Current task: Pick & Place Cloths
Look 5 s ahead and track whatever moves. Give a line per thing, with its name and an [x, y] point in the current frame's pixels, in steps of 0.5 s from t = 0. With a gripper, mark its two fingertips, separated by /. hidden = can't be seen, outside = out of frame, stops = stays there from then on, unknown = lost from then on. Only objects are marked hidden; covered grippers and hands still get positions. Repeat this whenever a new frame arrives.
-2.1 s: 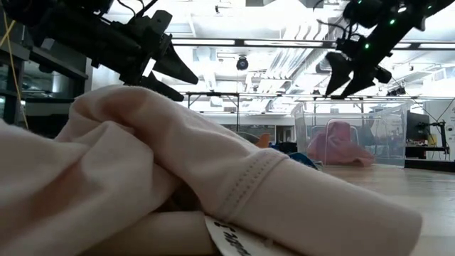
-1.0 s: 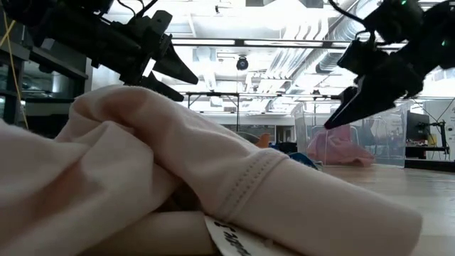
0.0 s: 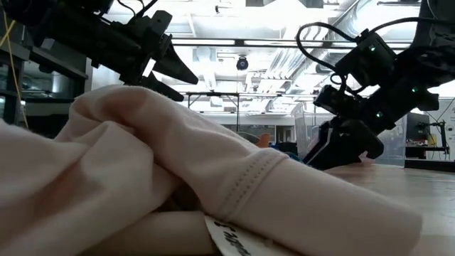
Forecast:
gray and blue sock: [299, 162] [297, 162] [292, 153] [281, 128] [268, 100] [255, 72] [245, 59] [239, 67] [236, 79] [234, 93] [232, 107]
robot's left gripper: [184, 96]/[197, 79] [184, 96]/[197, 79] [187, 94]/[198, 77] [208, 52]/[217, 33] [232, 42]/[244, 34] [244, 49]/[258, 42] [251, 47]/[252, 46] [250, 49]/[250, 49] [232, 78]/[232, 78] [224, 84]/[224, 84] [236, 97]/[236, 97]
robot's right gripper: [310, 175]/[306, 169] [312, 180]/[310, 177] [312, 168]/[312, 168] [287, 87]/[287, 87] [273, 64]/[273, 64] [273, 44]/[273, 44] [269, 39]/[268, 39] [268, 46]/[268, 53] [274, 72]/[281, 77] [277, 80]/[286, 87] [283, 80]/[290, 89]

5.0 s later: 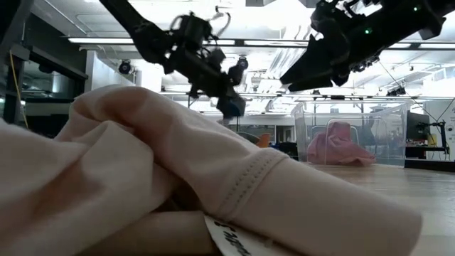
gray and blue sock: [232, 107] hidden hidden hidden [226, 131] hidden hidden hidden hidden hidden hidden
robot's left gripper: [236, 97]/[236, 97] [228, 125]/[228, 125] [226, 137]/[226, 136] [238, 121]/[253, 115] [227, 123]/[245, 119] [217, 132]/[236, 130] [220, 128]/[239, 126] [224, 137]/[243, 136] [227, 128]/[245, 127] [226, 120]/[244, 120] [211, 120]/[228, 124]

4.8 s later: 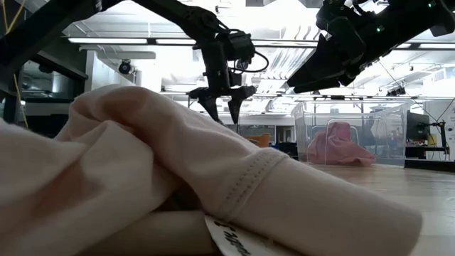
robot's left gripper: [217, 121]/[235, 123] [207, 118]/[223, 124] [223, 114]/[229, 116] [226, 139]/[227, 139] [220, 120]/[220, 121] [218, 135]/[218, 135] [225, 125]/[225, 125] [214, 101]/[214, 101] [210, 90]/[210, 90] [174, 106]/[174, 106] [105, 114]/[105, 115]
robot's right gripper: [291, 83]/[296, 90] [291, 83]/[296, 90] [291, 83]/[296, 90] [294, 88]/[298, 94] [294, 88]/[299, 94] [294, 89]/[299, 95] [295, 89]/[300, 95] [304, 103]/[308, 106] [317, 109]/[315, 110] [322, 108]/[318, 109] [320, 106]/[317, 109]

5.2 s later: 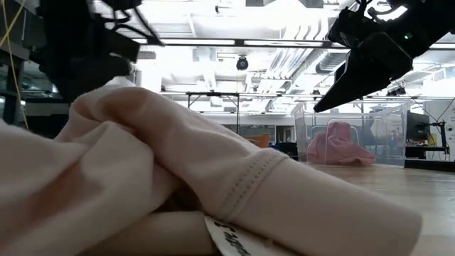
black sock: hidden hidden hidden hidden [57, 129] [156, 68] [200, 53] [235, 48] [256, 43] [259, 42] [259, 52]
robot's left gripper: [85, 121]/[89, 123] [48, 139]/[63, 150] [44, 178]/[62, 180] [59, 180]/[61, 180] [78, 137]/[79, 137] [159, 59]/[159, 59] [194, 33]/[194, 33] [239, 42]/[239, 41] [252, 31]/[252, 31] [252, 32]/[252, 32] [246, 41]/[253, 35]
robot's right gripper: [321, 106]/[317, 109] [321, 106]/[317, 109] [320, 106]/[317, 109] [320, 106]/[317, 109] [320, 106]/[317, 109] [295, 63]/[295, 77] [277, 3]/[278, 27] [259, 17]/[263, 38] [252, 24]/[255, 45] [253, 36]/[254, 41] [255, 50]/[255, 50]

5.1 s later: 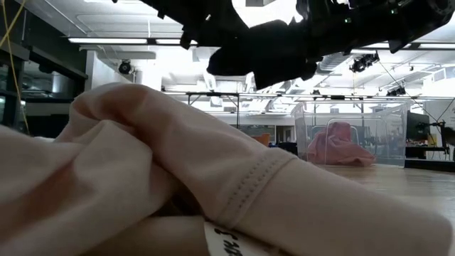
black sock: [259, 54] [271, 66] [273, 75] [258, 94] [241, 116] [239, 124] [242, 128] [241, 128] [242, 127] [242, 127] [245, 135]
robot's left gripper: [241, 44]/[252, 36] [221, 41]/[237, 34] [201, 50]/[217, 42] [201, 54]/[216, 45] [201, 54]/[217, 44] [201, 54]/[217, 44] [201, 55]/[217, 44] [202, 55]/[218, 44] [202, 55]/[217, 44] [198, 59]/[214, 48] [198, 60]/[214, 50]
robot's right gripper: [256, 53]/[256, 54] [266, 68]/[266, 68] [266, 81]/[266, 81] [248, 83]/[248, 83] [233, 118]/[233, 118] [232, 135]/[232, 135] [235, 134]/[238, 135] [229, 119]/[241, 125] [242, 93]/[250, 97] [245, 104]/[245, 104] [241, 124]/[241, 124]

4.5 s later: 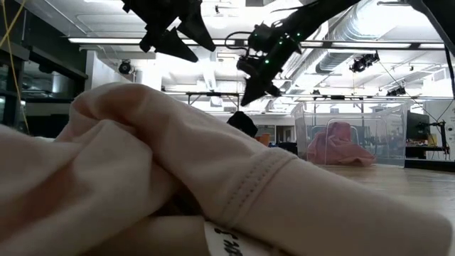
black sock: [242, 127] [245, 135] [245, 140] [245, 140] [245, 140] [245, 140] [245, 140] [245, 140] [245, 140] [245, 140] hidden
robot's left gripper: [198, 59]/[214, 48] [198, 60]/[214, 50] [197, 65]/[213, 55] [197, 65]/[214, 55] [195, 67]/[211, 58] stops
robot's right gripper: [245, 104]/[245, 104] [241, 124]/[241, 124] [243, 132]/[243, 132] [242, 130]/[242, 130] [255, 98]/[255, 98] [271, 89]/[271, 89] [267, 123]/[265, 123] [250, 157]/[243, 152] [250, 172]/[247, 169] [249, 167]/[249, 167] [249, 114]/[249, 114]

